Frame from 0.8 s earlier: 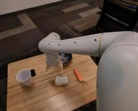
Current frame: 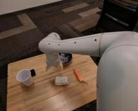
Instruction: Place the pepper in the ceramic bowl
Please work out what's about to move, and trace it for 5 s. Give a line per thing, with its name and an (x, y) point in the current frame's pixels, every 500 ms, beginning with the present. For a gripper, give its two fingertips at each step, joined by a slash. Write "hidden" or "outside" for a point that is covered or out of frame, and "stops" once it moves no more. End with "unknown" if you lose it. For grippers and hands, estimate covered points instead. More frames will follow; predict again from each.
robot's right gripper: (48, 73)/(62, 71) (48, 73)/(62, 71) (48, 73)/(62, 71) (48, 73)/(62, 71) (48, 73)/(62, 71) (48, 73)/(62, 71) (48, 73)/(62, 71) (51, 73)/(64, 71) (58, 74)/(70, 70) (64, 76)/(77, 71) (65, 76)/(77, 71)

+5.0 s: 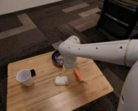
orange pepper: (78, 76) (78, 76) (78, 76) (78, 76) (79, 76) (79, 76) (79, 76) (76, 68) (75, 66) (75, 61) (73, 56)
robot's right gripper: (65, 76)/(77, 71) (69, 75)/(81, 71) (72, 77)/(83, 72) (73, 78)/(83, 73) (73, 80)/(83, 75) (74, 80)/(83, 76) (78, 77)/(79, 77) (75, 69)/(76, 68) (75, 68)/(76, 67) (76, 63)/(76, 62) (71, 58)/(72, 57)

